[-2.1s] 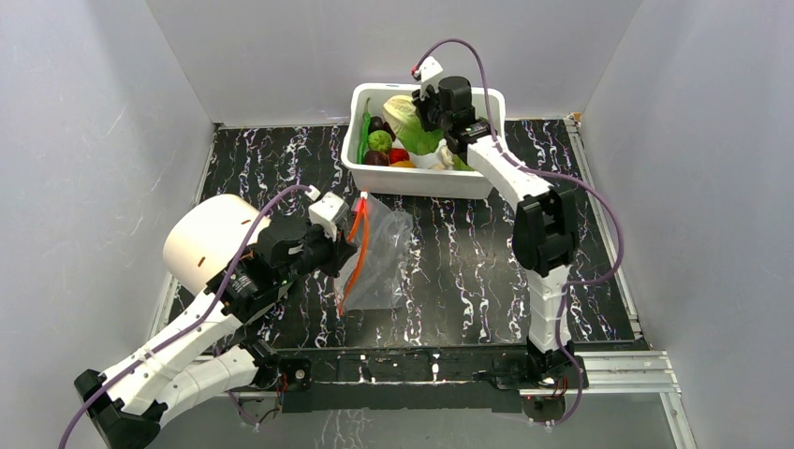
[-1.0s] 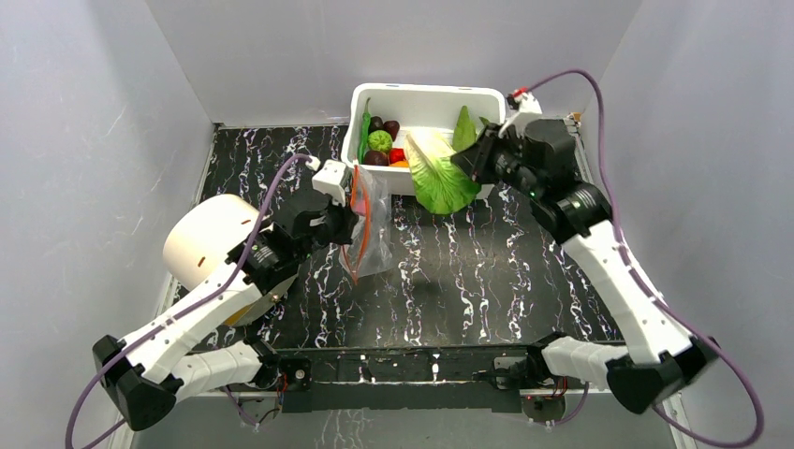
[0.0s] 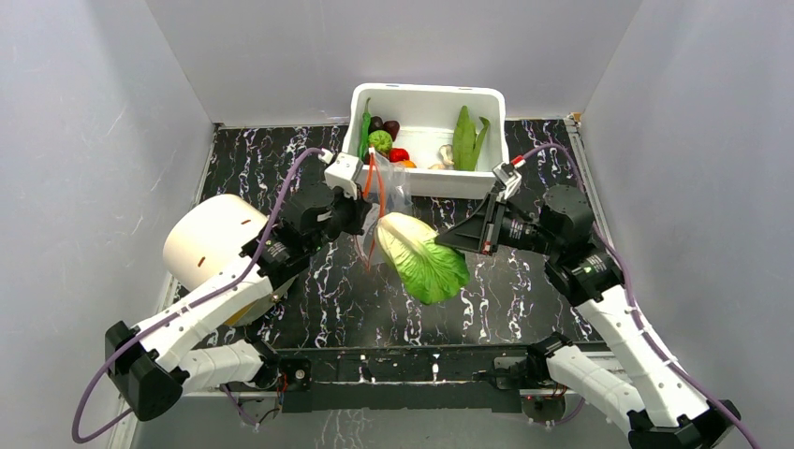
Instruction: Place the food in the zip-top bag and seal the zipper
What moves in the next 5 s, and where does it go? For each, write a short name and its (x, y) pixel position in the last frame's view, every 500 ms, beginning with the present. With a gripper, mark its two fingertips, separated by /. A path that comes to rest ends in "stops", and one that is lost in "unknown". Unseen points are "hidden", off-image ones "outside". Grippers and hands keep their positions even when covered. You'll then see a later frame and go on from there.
green lettuce head: (423, 258) (419, 255) (424, 252) (429, 253) (434, 254) (442, 258) (455, 265) (473, 275) (479, 289) (468, 312) (465, 323)
clear zip-top bag with orange zipper: (382, 208) (385, 208) (387, 208) (395, 201) (403, 193) (410, 197) (415, 217) (419, 220) (421, 218) (431, 232) (433, 240)
robot's left gripper: (370, 203)/(370, 203) (375, 207)/(375, 207) (378, 210)/(378, 210) (397, 208)/(397, 208) (400, 209)/(400, 209) (400, 215)/(400, 215) (405, 224)/(405, 224) (388, 201)/(388, 201) (409, 233)/(409, 233) (427, 256)/(427, 256) (431, 267)/(431, 267)
robot's right gripper: (437, 239)/(437, 239) (428, 231)/(428, 232) (439, 238)/(439, 239) (443, 242)/(444, 242) (449, 246)/(449, 246) (456, 244)/(457, 245) (463, 248)/(464, 248) (494, 267)/(494, 267) (492, 279)/(493, 279) (481, 304)/(481, 305) (479, 311)/(479, 312)

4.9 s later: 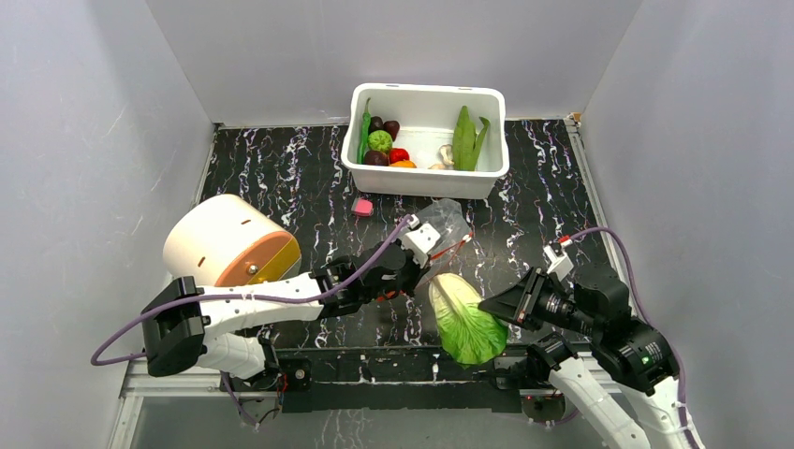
green lettuce head: (465, 321) (468, 325) (478, 315) (460, 317) (455, 320) (450, 322) (444, 323) (438, 325) (433, 320) (419, 290) (417, 265)
clear zip-top bag with orange zipper: (433, 239) (431, 241) (417, 233) (393, 227) (395, 235) (395, 240) (395, 240) (390, 239) (383, 237) (387, 234) (386, 230)
robot's left gripper: (430, 265)/(430, 265) (428, 272)/(428, 272) (412, 257)/(412, 257) (406, 244)/(406, 244) (409, 254)/(409, 254) (407, 253)/(407, 253) (407, 253)/(407, 253) (400, 248)/(400, 248) (396, 247)/(396, 247) stops
robot's right gripper: (480, 306)/(480, 306) (479, 312)/(480, 312) (492, 302)/(492, 302) (471, 287)/(492, 298) (456, 293)/(482, 306) (447, 302)/(467, 311) (434, 300)/(458, 306) (433, 303)/(463, 303) (419, 325)/(451, 317) (426, 303)/(427, 303) (406, 280)/(409, 280)

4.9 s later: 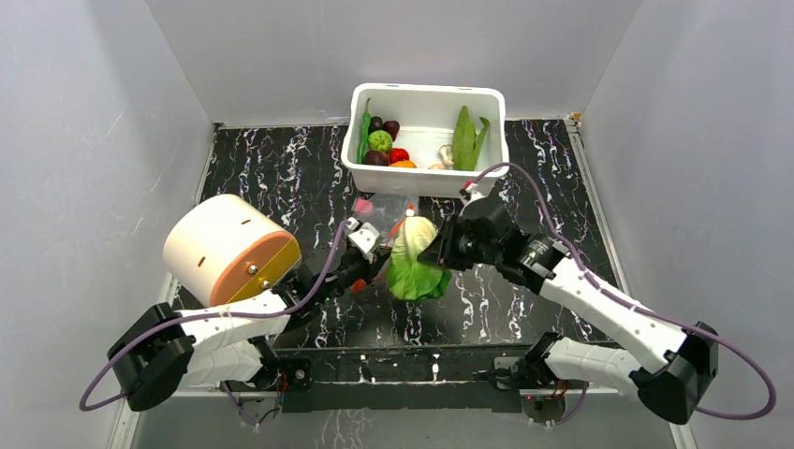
green lettuce head: (417, 262) (416, 274) (421, 312) (404, 312) (408, 298) (400, 305) (418, 286) (411, 310) (411, 320) (413, 314) (407, 283)
clear zip-top bag with orange zipper: (386, 231) (386, 226) (394, 228) (396, 224) (401, 216) (408, 227) (407, 219) (415, 237) (425, 245) (406, 229) (398, 227)
robot's left gripper: (392, 249)/(392, 249) (395, 233)/(395, 233) (401, 231)/(401, 231) (401, 232)/(401, 232) (400, 240)/(400, 240) (403, 244)/(403, 244) (403, 252)/(403, 252) (404, 257)/(404, 257) (396, 248)/(396, 248) (394, 235)/(394, 235) (393, 246)/(393, 246)
robot's right gripper: (420, 261)/(423, 261) (418, 269)/(421, 270) (420, 309)/(422, 310) (401, 303)/(403, 304) (411, 291)/(412, 293) (400, 298)/(402, 299) (419, 284)/(421, 285) (417, 322)/(419, 322) (412, 319)/(414, 319) (399, 304)/(401, 304) (411, 279)/(413, 280)

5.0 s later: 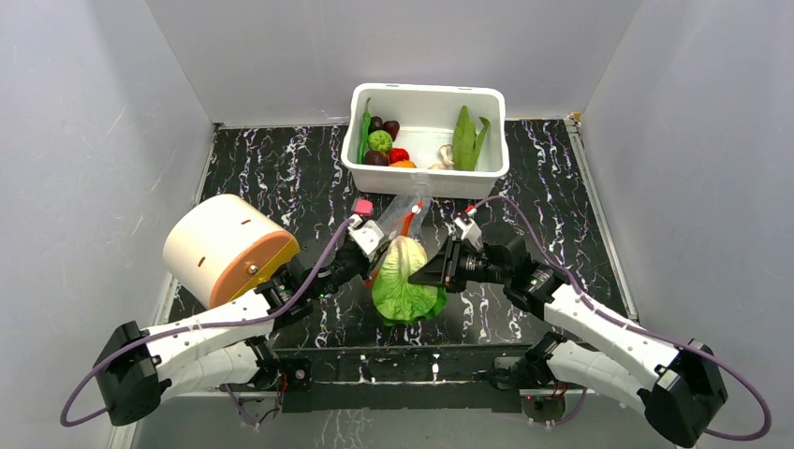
green lettuce head: (407, 283) (400, 288) (403, 284) (406, 281) (407, 280) (410, 279) (412, 275) (412, 281) (411, 262) (414, 275) (416, 286)
clear zip-top bag with orange zipper: (398, 227) (392, 219) (396, 215) (400, 212) (404, 212) (399, 211) (388, 211) (388, 223) (389, 219) (387, 228) (386, 237)
robot's left gripper: (391, 241)/(391, 241) (396, 250)/(396, 250) (401, 254)/(401, 254) (401, 258)/(401, 258) (406, 252)/(406, 252) (406, 260)/(406, 260) (407, 269)/(407, 269) (411, 275)/(411, 275) (408, 275)/(408, 275) (407, 281)/(407, 281) (402, 266)/(402, 266)
robot's right gripper: (410, 282)/(411, 283) (402, 283)/(404, 284) (410, 285)/(413, 285) (421, 274)/(423, 275) (412, 285)/(414, 285) (416, 285)/(419, 285) (412, 281)/(414, 280) (419, 281)/(421, 279) (417, 258)/(419, 258) (418, 284)/(420, 281) (419, 287)/(421, 285)

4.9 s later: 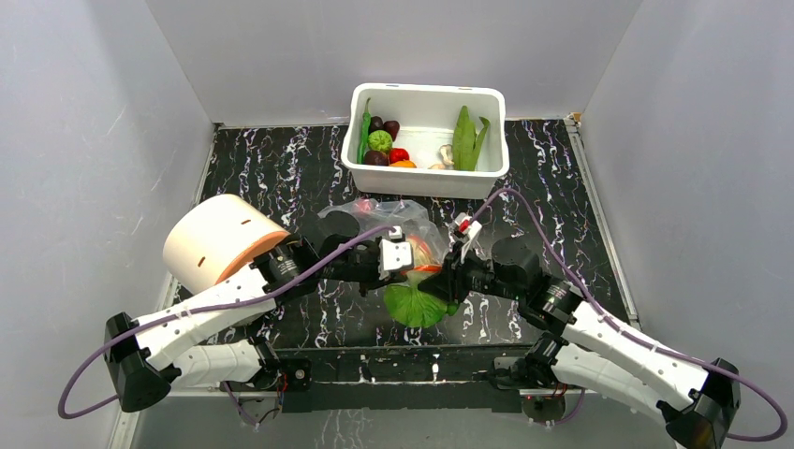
green lettuce head: (417, 284) (412, 300) (405, 301) (398, 286) (395, 256) (402, 248) (419, 234) (426, 226) (426, 237) (403, 242) (401, 238)
clear zip-top bag with orange zipper: (385, 236) (398, 249) (412, 246) (417, 227) (389, 208) (391, 205) (419, 189) (404, 176) (401, 184) (359, 209) (348, 218)
robot's left gripper: (405, 275)/(405, 275) (399, 245)/(399, 245) (397, 239)/(397, 239) (397, 240)/(397, 240) (399, 256)/(399, 256) (398, 264)/(398, 264) (404, 263)/(404, 263) (418, 252)/(418, 252) (423, 236)/(423, 236) (415, 230)/(415, 230) (407, 223)/(407, 223)
robot's right gripper: (419, 286)/(421, 284) (418, 296)/(420, 294) (407, 304)/(409, 302) (401, 290)/(402, 290) (413, 258)/(415, 258) (389, 253)/(391, 253) (405, 245)/(407, 245) (423, 229)/(427, 235) (433, 207)/(437, 218) (429, 221)/(437, 229) (433, 203)/(445, 211)

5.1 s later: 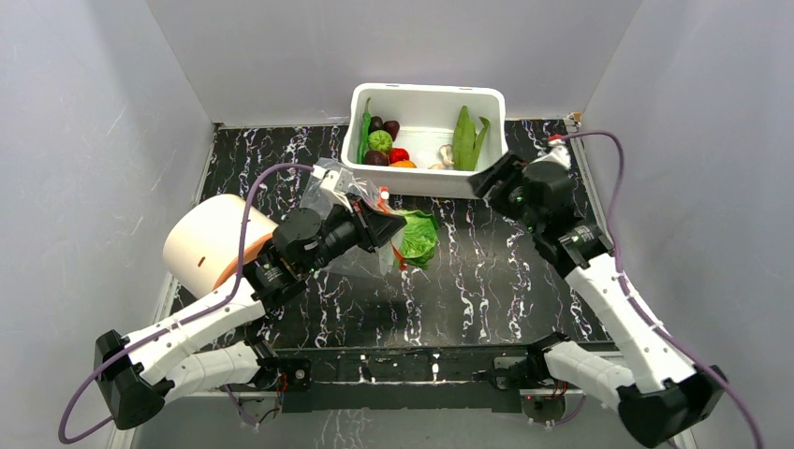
green lettuce head: (403, 237) (405, 234) (416, 225) (416, 220) (409, 216) (401, 237) (402, 244) (421, 255) (408, 272) (406, 278) (407, 279)
clear zip-top bag with orange zipper: (350, 218) (351, 216) (357, 207) (355, 203) (352, 221) (348, 243) (356, 252) (372, 263) stops
robot's left gripper: (404, 217)/(404, 217) (405, 212)/(405, 212) (412, 200)/(412, 200) (415, 197)/(415, 197) (407, 209)/(407, 209) (406, 214)/(406, 214) (408, 221)/(408, 221) (418, 247)/(418, 247) (382, 264)/(390, 266) (387, 252)/(417, 262) (392, 266)/(426, 281)
robot's right gripper: (470, 180)/(488, 191) (464, 248)/(469, 256) (417, 268)/(423, 280) (409, 229)/(409, 244) (406, 208)/(407, 216) (393, 240)/(395, 249) (413, 238)/(413, 238) (431, 256)/(431, 256) (417, 270)/(417, 270) (428, 238)/(452, 243) (476, 219)/(498, 236)

